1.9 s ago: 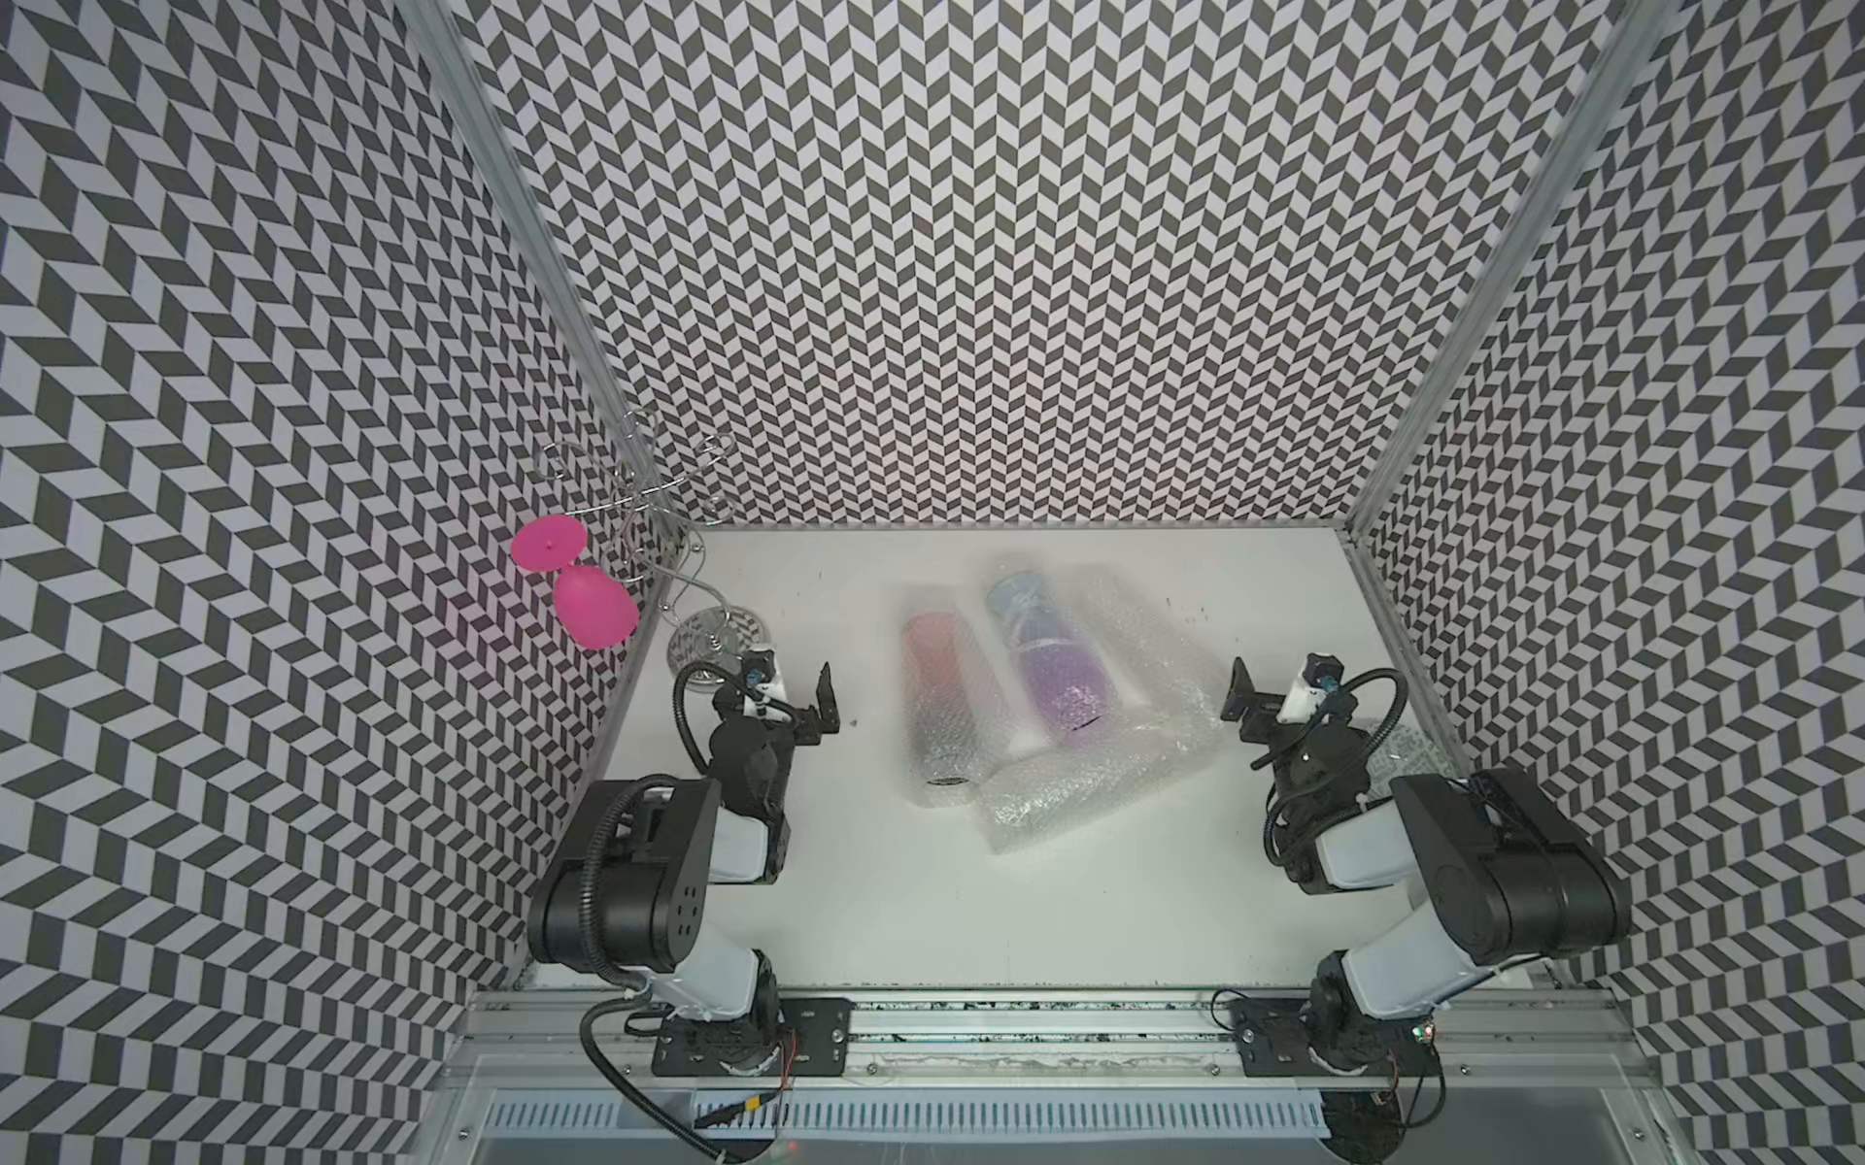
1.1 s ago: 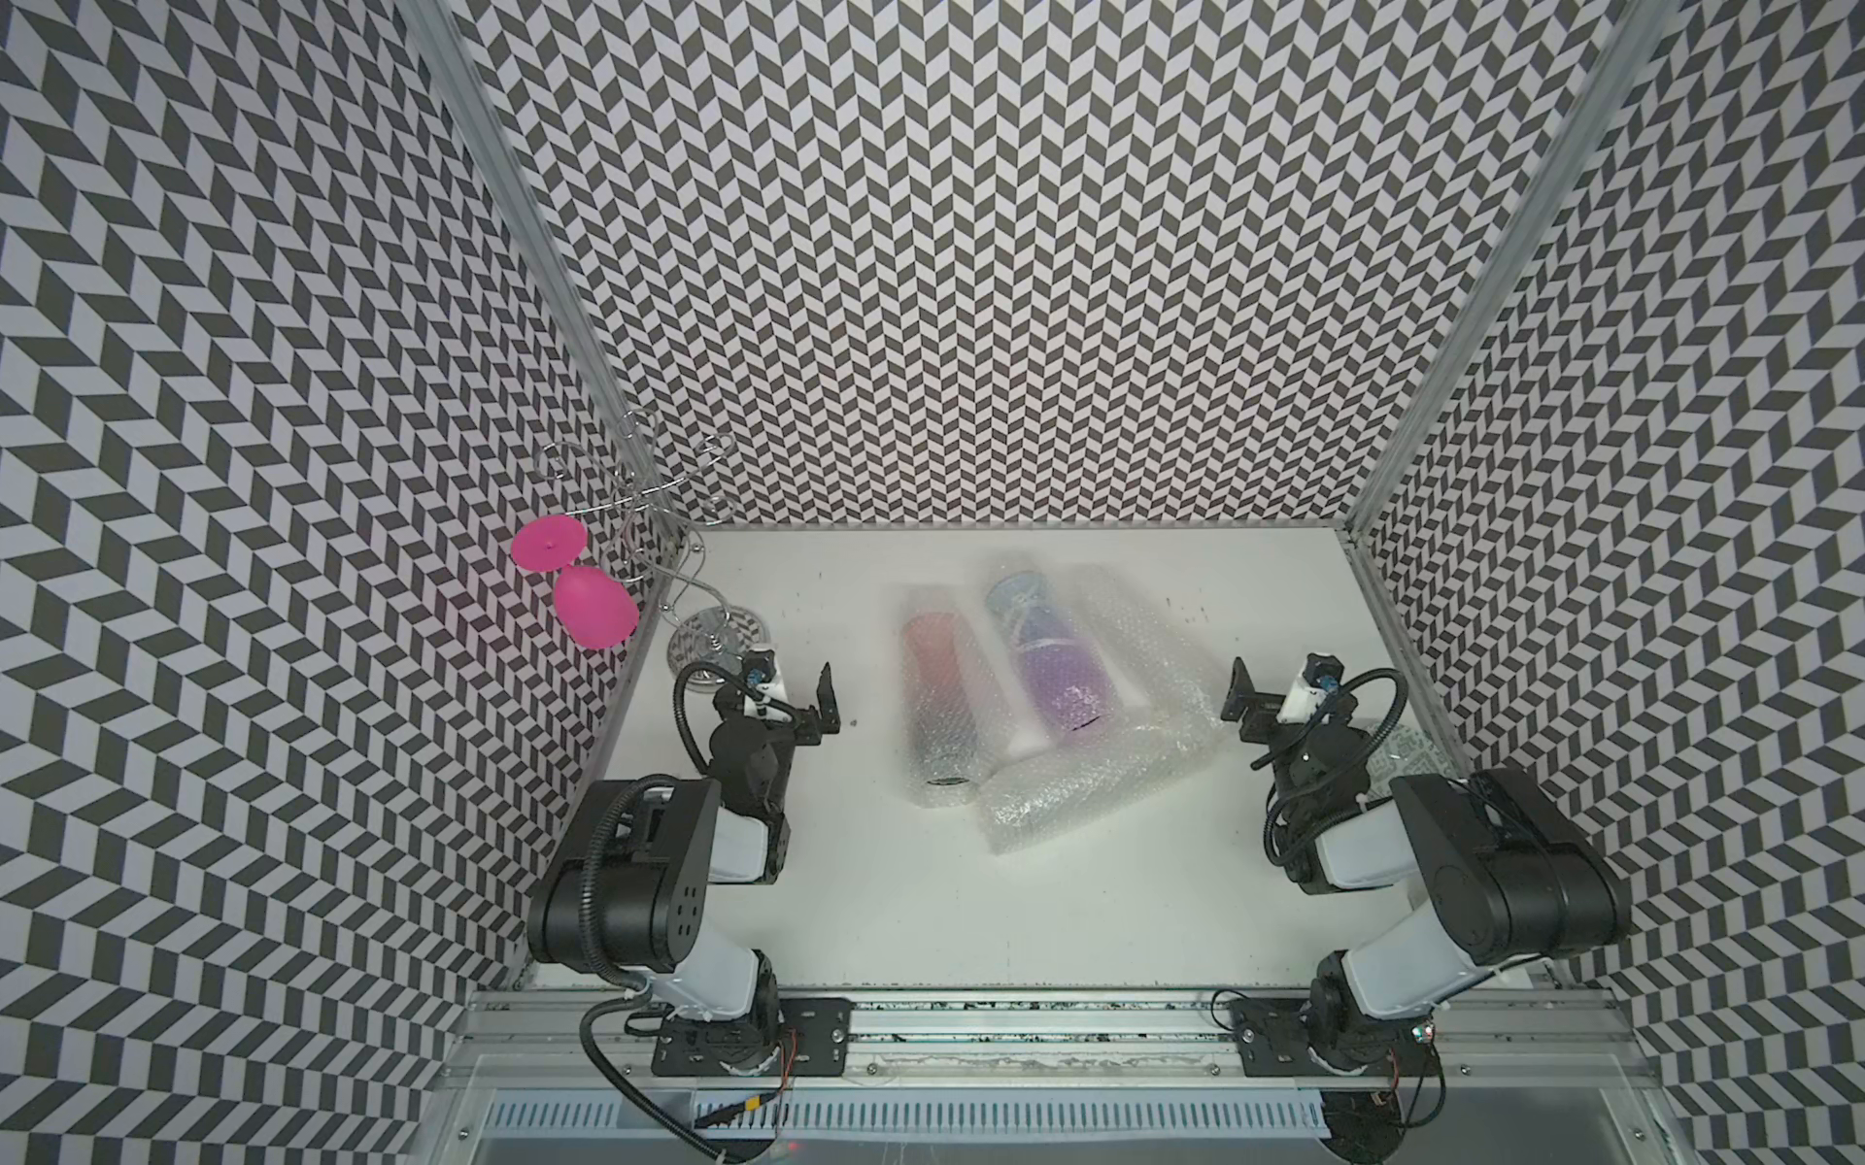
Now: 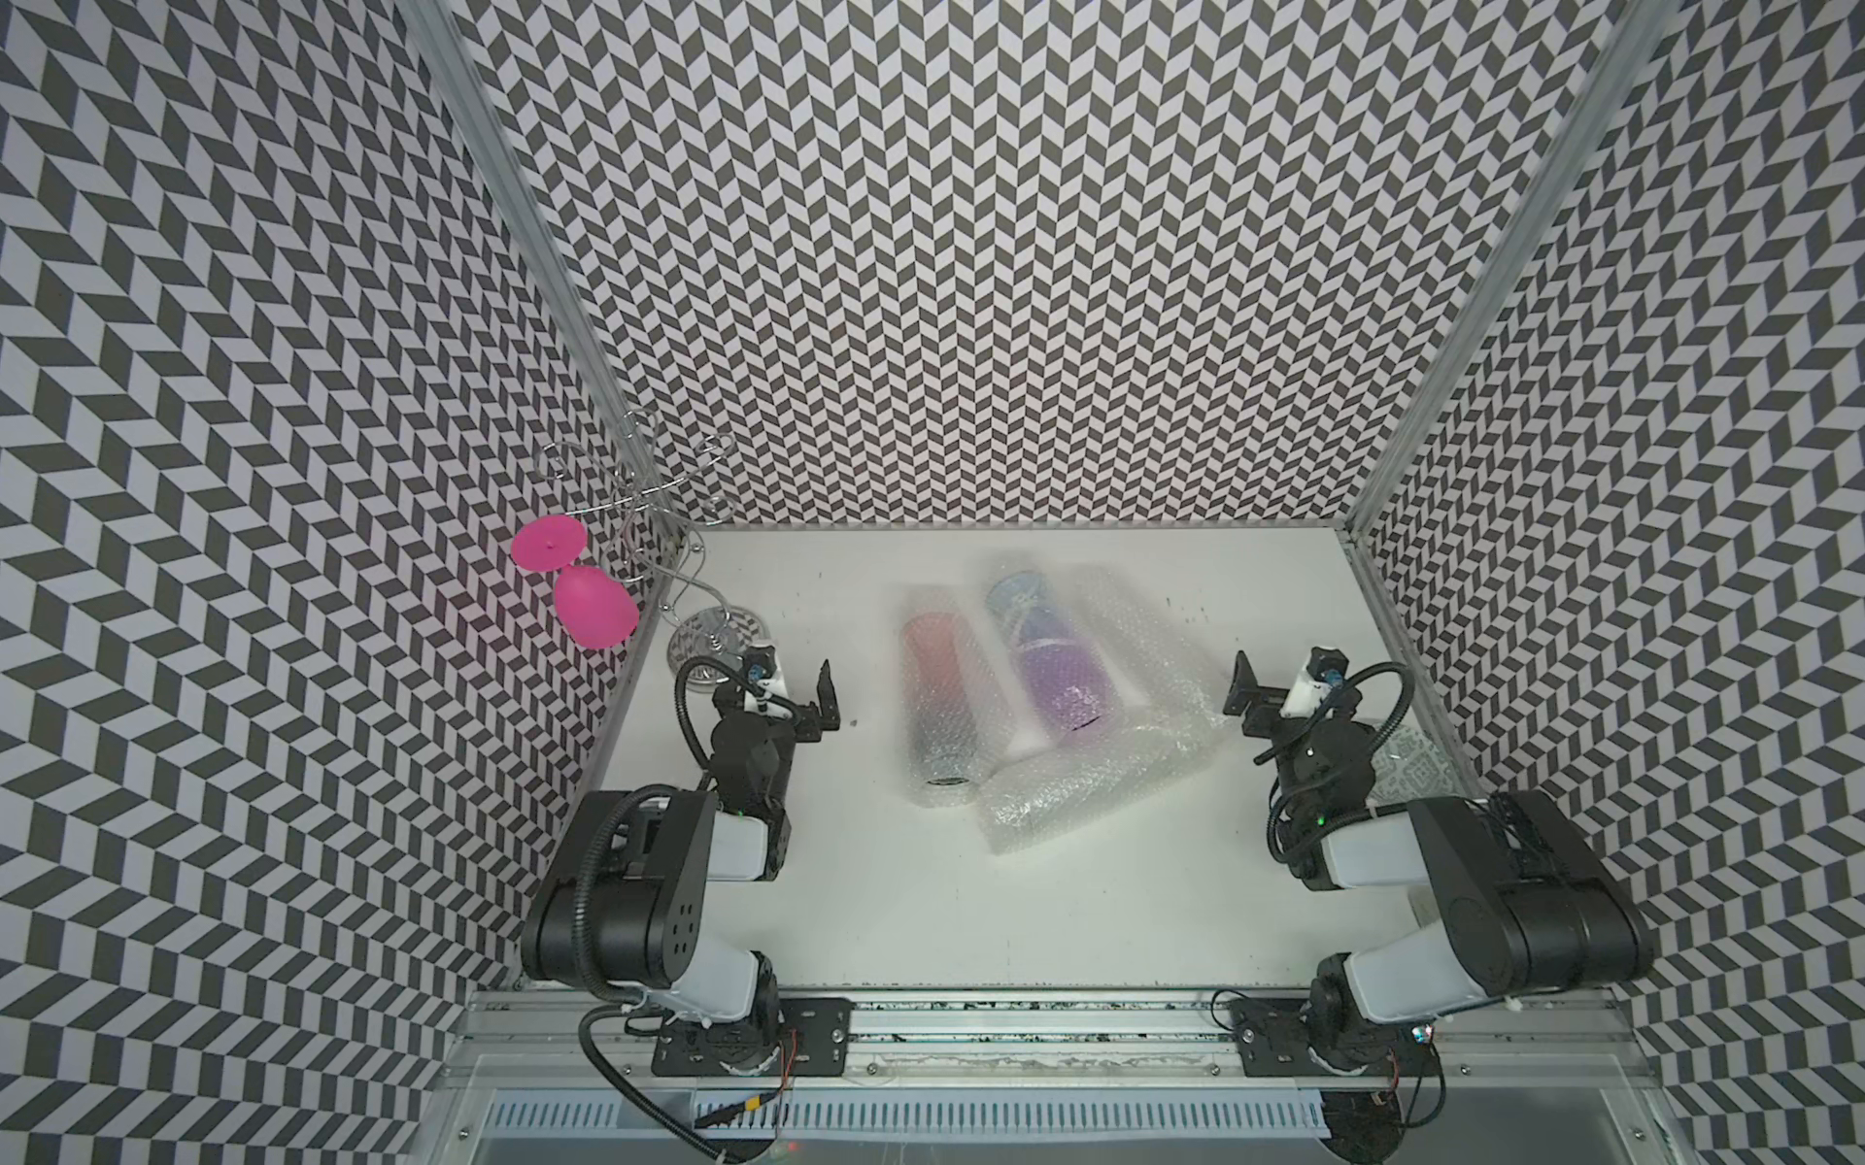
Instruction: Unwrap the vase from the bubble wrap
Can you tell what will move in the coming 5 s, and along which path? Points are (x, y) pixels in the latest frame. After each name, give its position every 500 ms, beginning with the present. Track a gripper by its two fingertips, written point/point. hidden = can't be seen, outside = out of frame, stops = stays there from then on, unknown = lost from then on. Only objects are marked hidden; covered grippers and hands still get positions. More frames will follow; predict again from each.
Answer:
red and gray glass vase: (941, 702) (941, 702) (941, 702) (941, 702) (941, 702) (928, 706) (910, 708) (895, 708) stops
clear bubble wrap sheet: (941, 696) (941, 696) (941, 696) (941, 696) (941, 696) (928, 700) (910, 702) (895, 704) stops
left gripper: (726, 664)/(828, 658) (817, 640)/(893, 644) (887, 633)/(943, 645) (925, 650)/(969, 669) (963, 667)/(994, 694) (935, 682)/(965, 711) (900, 682)/(919, 715) (875, 684)/(888, 715) (858, 689)/(873, 718) stops
right gripper: (1241, 647)/(1343, 658) (1183, 616)/(1260, 615) (1137, 616)/(1196, 605) (1110, 664)/(1162, 648) (1084, 713)/(1129, 690) (1055, 724)/(1095, 701) (994, 743)/(1029, 716) (949, 749)/(978, 720) (940, 766)/(965, 735) (932, 791)/(954, 760) (915, 804)/(934, 775)

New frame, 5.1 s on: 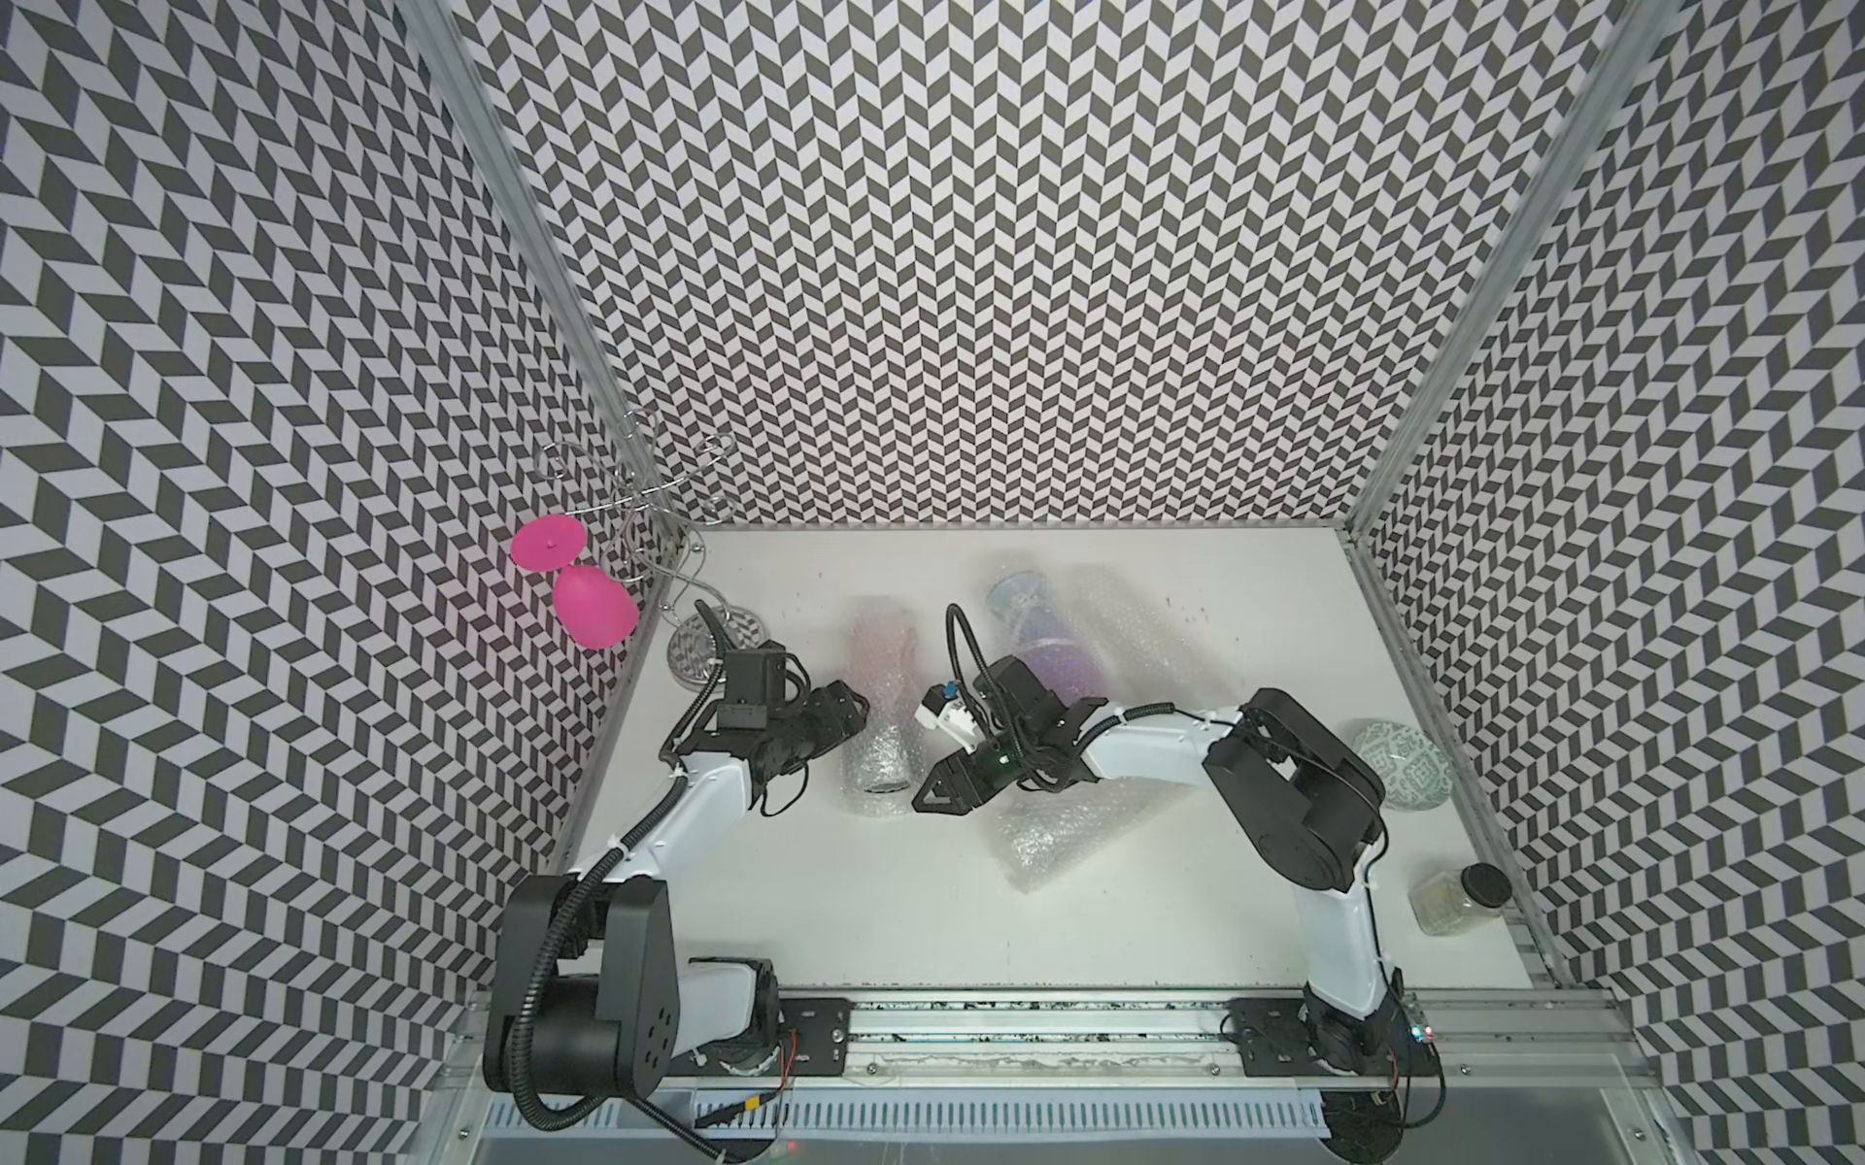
red and gray glass vase: (883, 708) (888, 708) (910, 715) (917, 717) (919, 718) stops
clear bubble wrap sheet: (880, 705) (887, 705) (908, 716) (914, 720) (916, 721) (918, 722) stops
left gripper: (860, 693)/(868, 714) (865, 696)/(873, 714) (875, 717)/(884, 737) (894, 743)/(903, 761) (915, 769)/(925, 784) (935, 795)/(947, 807) (932, 795)/(944, 807) (915, 792)/(930, 807) (905, 746)/(921, 768) (898, 654)/(915, 690) (903, 622)/(918, 661)
right gripper: (912, 807)/(930, 778) (922, 795)/(932, 780) (954, 785)/(961, 776) (962, 785)/(968, 776) (962, 787)/(968, 778) (962, 789)/(968, 781) (962, 789)/(968, 781) (970, 789)/(976, 781) (961, 762)/(972, 748) (939, 711)/(958, 686) (932, 693)/(954, 662)

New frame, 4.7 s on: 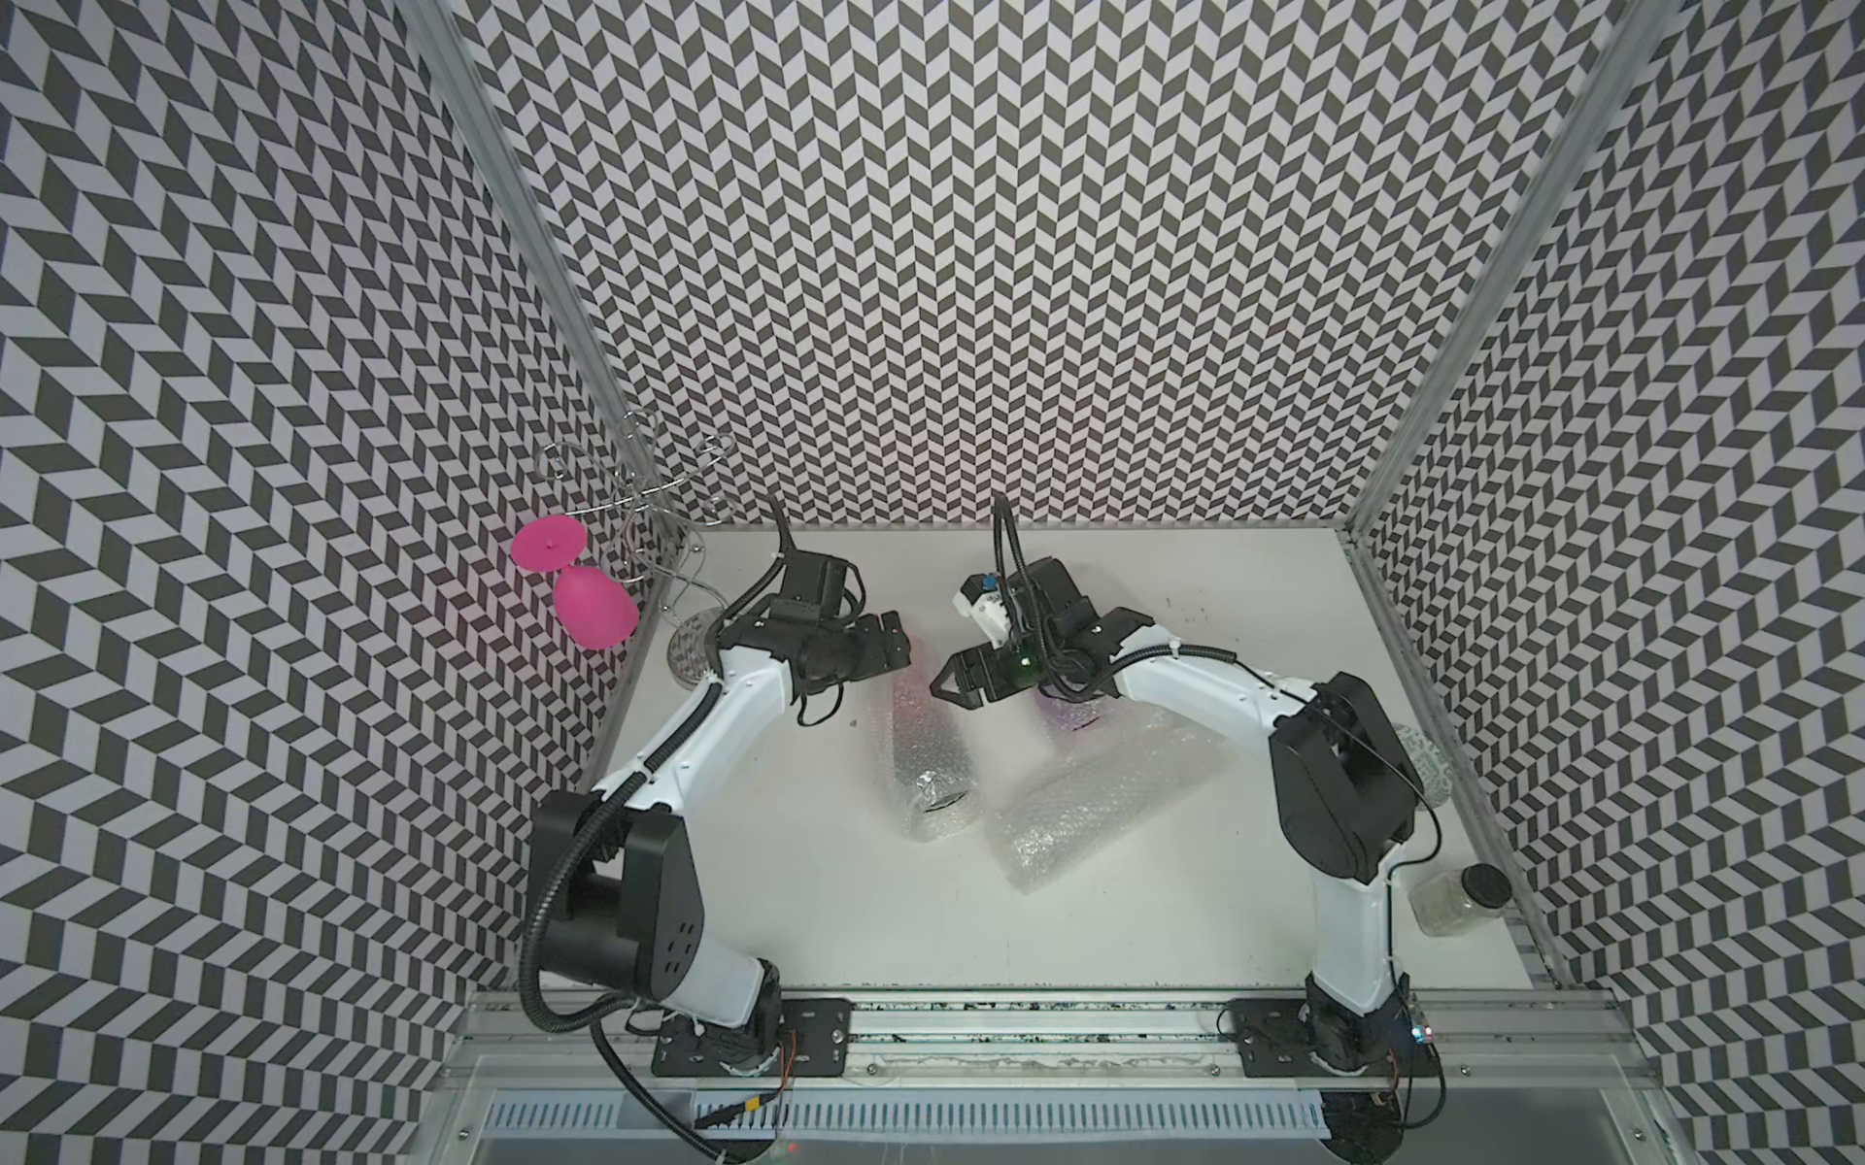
red and gray glass vase: (927, 728) (929, 730) (935, 747) (937, 775) (933, 786) (930, 786) stops
clear bubble wrap sheet: (927, 731) (929, 733) (933, 748) (935, 773) (933, 783) stops
left gripper: (895, 617)/(912, 658) (909, 626)/(923, 662) (925, 657)/(937, 690) (927, 684)/(939, 716) (924, 688)/(934, 715) (924, 684)/(932, 702) (927, 696)/(935, 705) (917, 699)/(926, 708) stops
right gripper: (930, 690)/(953, 661) (934, 694)/(955, 663) (942, 729)/(963, 697) (949, 755)/(969, 723) (942, 749)/(960, 721) (930, 734)/(944, 714) stops

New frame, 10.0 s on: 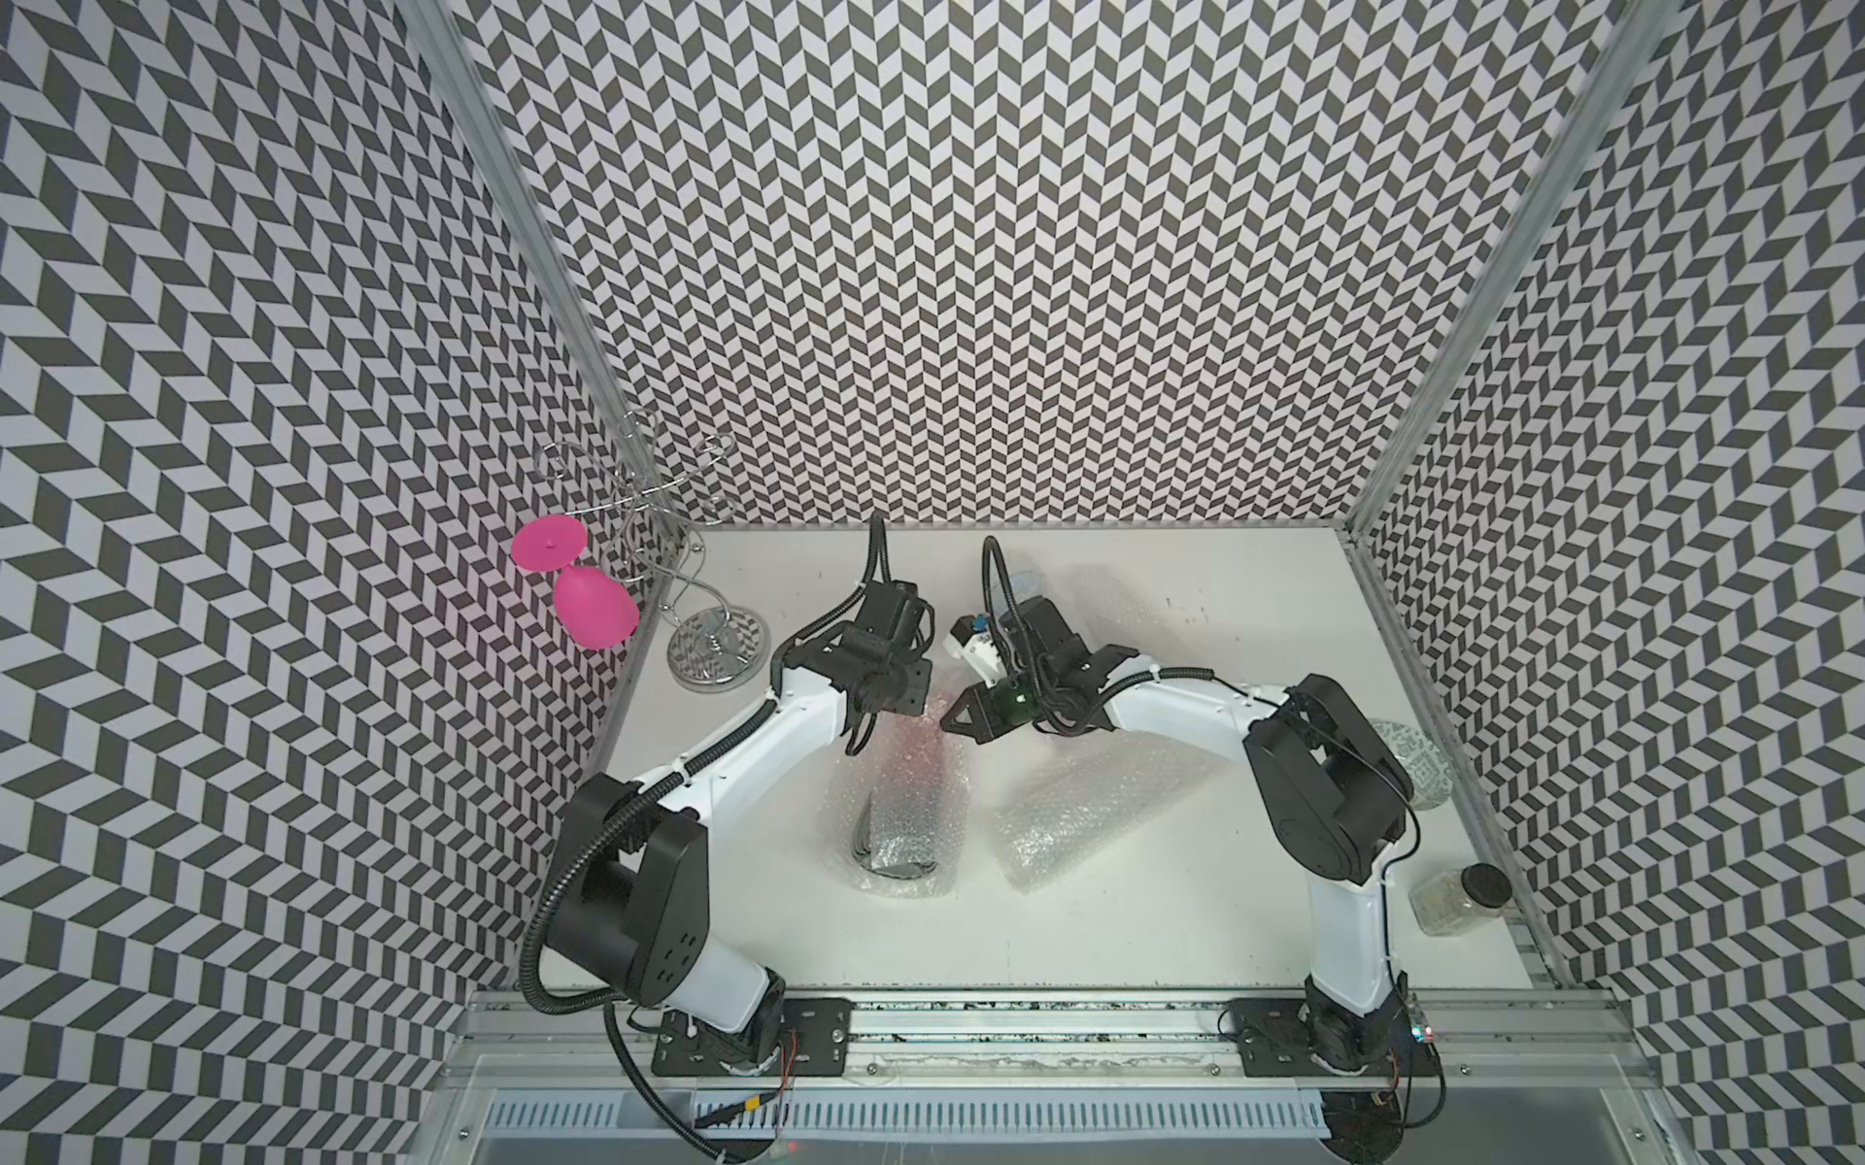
left gripper: (915, 705)/(924, 714) (928, 696)/(937, 703) (934, 685)/(943, 693) (925, 661)/(934, 675) (930, 651)/(943, 676) (925, 680)/(939, 699) stops

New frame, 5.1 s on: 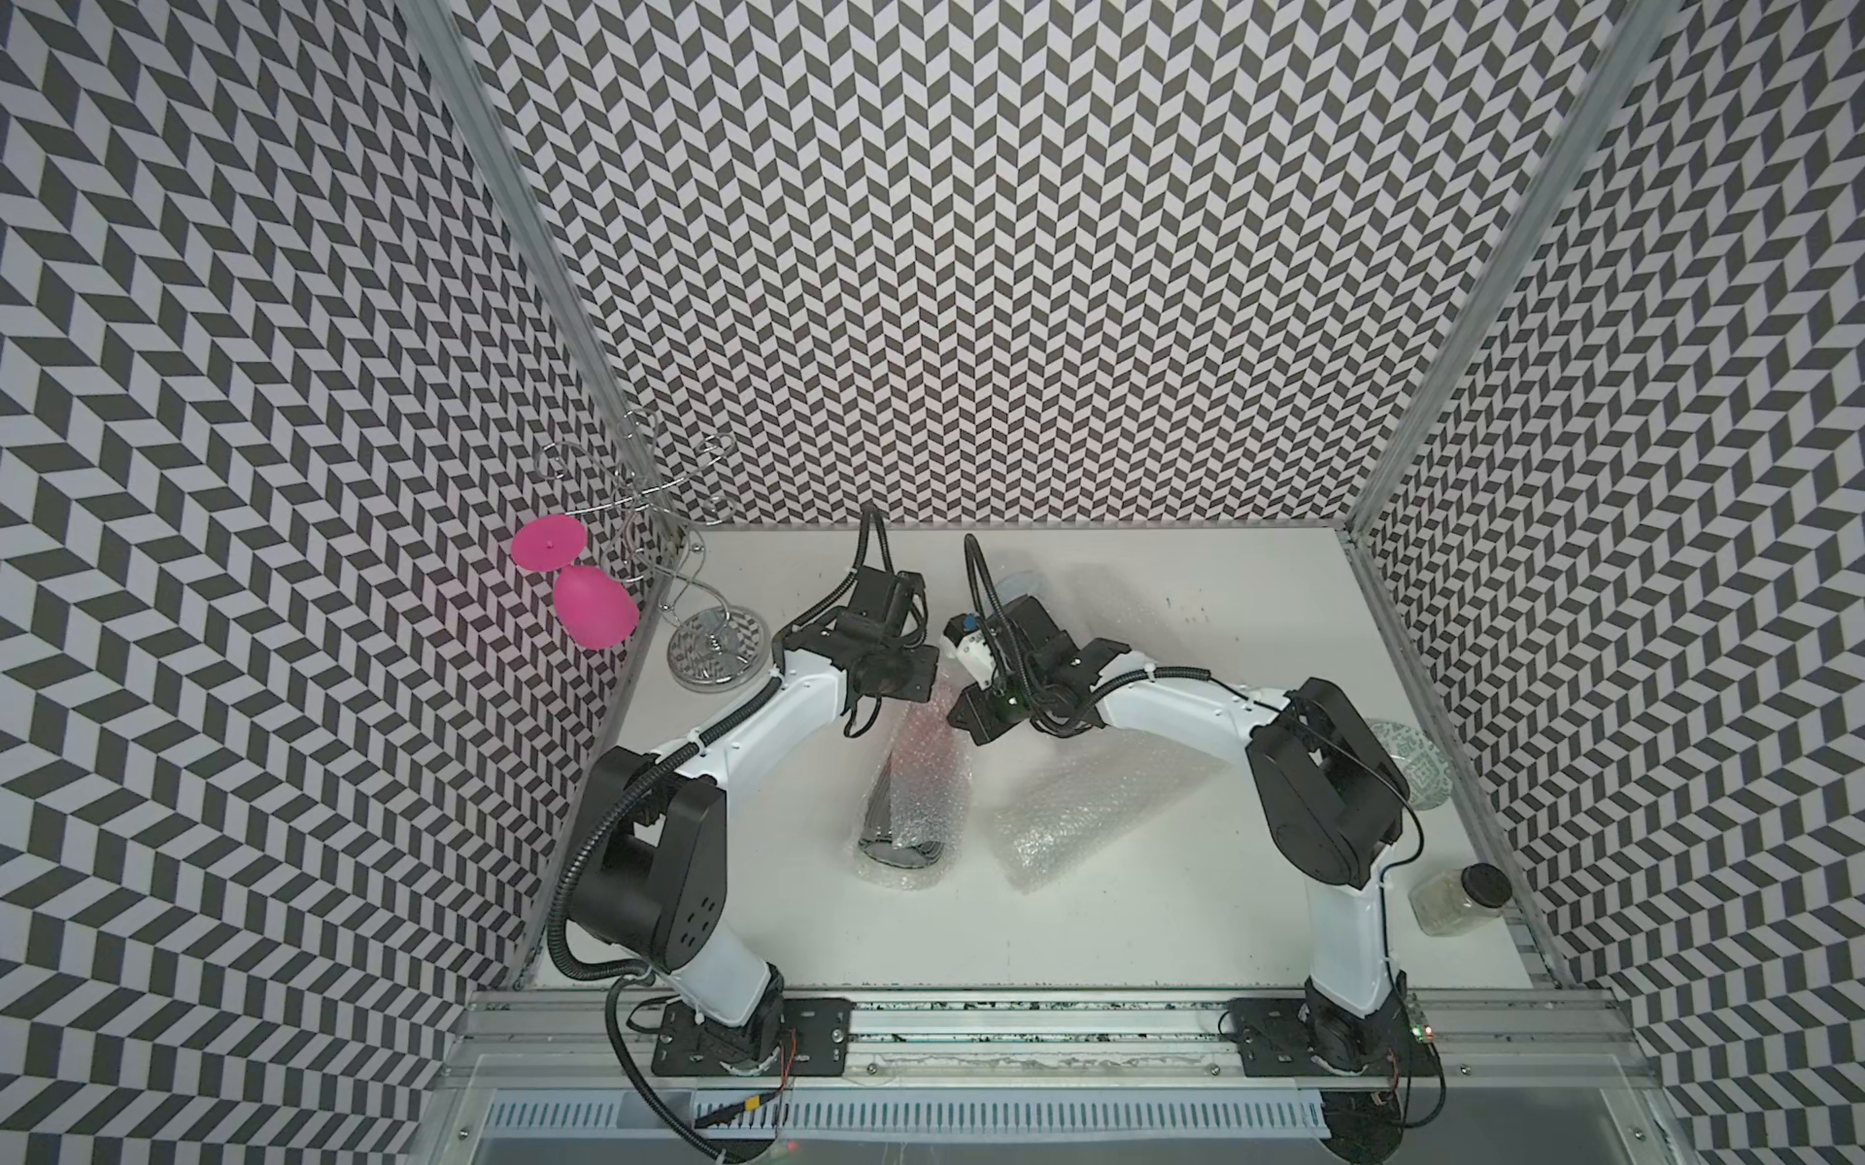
red and gray glass vase: (915, 783) (915, 778) (906, 772) (906, 772) (907, 772) (917, 770) (925, 767) (943, 757) stops
left gripper: (924, 690)/(930, 699) (921, 679)/(927, 687) (906, 667)/(912, 676) (894, 661)/(898, 672) (882, 658)/(886, 669) (856, 654)/(861, 666) (832, 657)/(838, 668) (807, 658)/(812, 670) (819, 656)/(828, 681) (841, 654)/(853, 694) (888, 650)/(902, 698)
right gripper: (947, 722)/(953, 714) (944, 719)/(950, 711) (941, 716)/(947, 708) (943, 714)/(949, 706) (952, 714)/(958, 705) (967, 718)/(975, 703) (945, 704)/(965, 680) (982, 718)/(994, 694) (972, 716)/(983, 690) (946, 709)/(959, 679) (959, 711)/(980, 679)

